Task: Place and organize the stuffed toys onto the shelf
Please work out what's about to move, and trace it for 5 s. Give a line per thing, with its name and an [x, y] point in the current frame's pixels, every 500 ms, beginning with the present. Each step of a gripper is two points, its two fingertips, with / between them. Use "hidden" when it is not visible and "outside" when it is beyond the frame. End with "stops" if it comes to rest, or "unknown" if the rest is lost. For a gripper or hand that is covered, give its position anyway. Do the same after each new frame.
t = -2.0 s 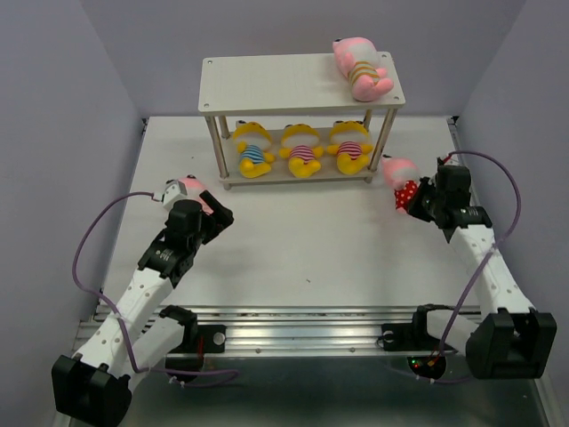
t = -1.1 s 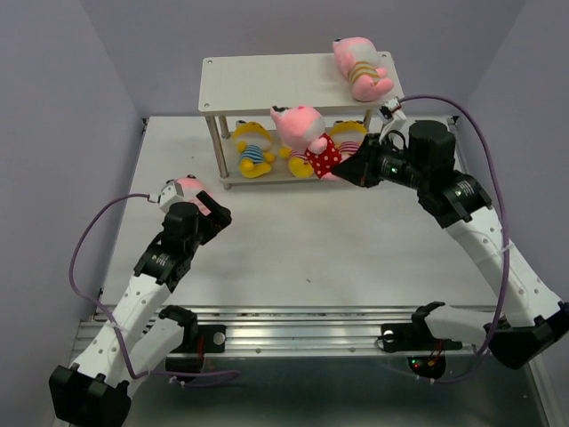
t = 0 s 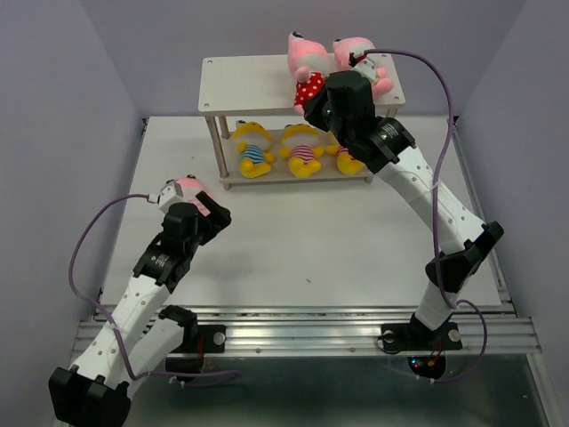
pink frog plush in red polka-dot outfit: [309, 70] [303, 73] [298, 77] [296, 77] [296, 77] [296, 77] [298, 77] [300, 77] [301, 77] [305, 77] [309, 76]
robot's right gripper: [307, 104]/[308, 104] [300, 99]/[310, 104] [294, 95]/[311, 103] [282, 103]/[307, 109] [298, 96]/[332, 97] [311, 99]/[341, 100] [313, 95]/[335, 96] [321, 94]/[324, 94] [326, 94]/[328, 94] [330, 93]/[332, 93] [335, 92]/[336, 92]

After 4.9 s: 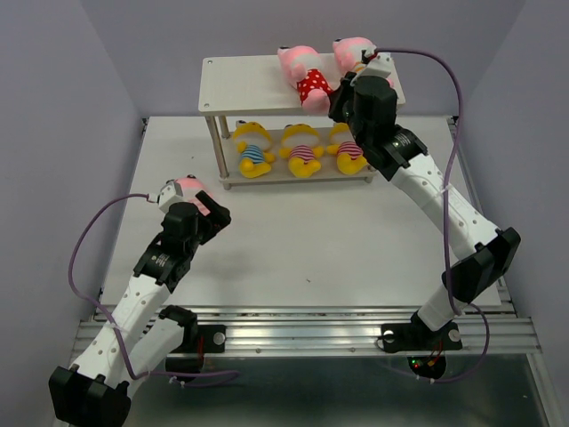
pink frog plush in red polka-dot outfit: [307, 77] [319, 75] [317, 75] [312, 75] stops
robot's left gripper: [203, 226]/[226, 210] [203, 226]/[226, 210] [203, 226]/[226, 210] [203, 226]/[227, 209] [203, 226]/[227, 209] [203, 226]/[226, 209] [200, 238]/[223, 220] [186, 246]/[207, 224] [176, 231]/[195, 210] [186, 225]/[195, 214] [189, 214]/[189, 214]
robot's right gripper: [334, 92]/[336, 93] [339, 90]/[340, 90] [334, 90]/[336, 91] [329, 90]/[330, 91] [326, 90]/[331, 91] [319, 88]/[337, 93] [331, 96]/[362, 103] [337, 171]/[365, 172] [343, 177]/[372, 180] [346, 174]/[376, 179] [348, 183]/[377, 188]

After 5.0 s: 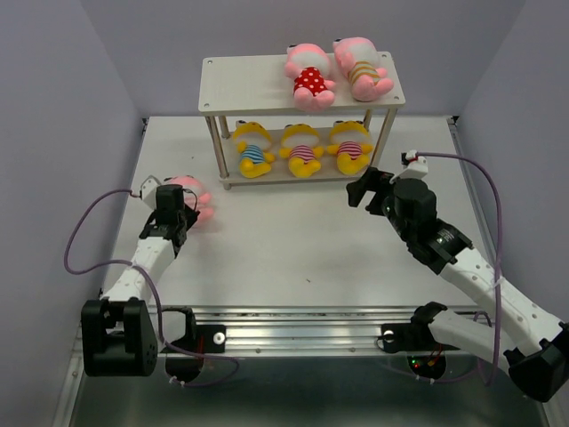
pink frog plush with pink-white stripes: [188, 199] [146, 103] [214, 63] [235, 63] [239, 66] [244, 71] [246, 72] stops
robot's left gripper: [189, 213]/[189, 213] [152, 133]/[152, 133] [201, 93]/[201, 93] [224, 88]/[224, 88] [230, 89]/[230, 89] [225, 90]/[236, 85] [228, 88]/[237, 84] [229, 90]/[237, 87] [226, 90]/[236, 86] [223, 92]/[241, 84] [216, 91]/[244, 79]
robot's right gripper: [348, 184]/[377, 189] [352, 199]/[381, 203] [355, 199]/[383, 203] [355, 198]/[383, 203] [357, 197]/[385, 203] stops

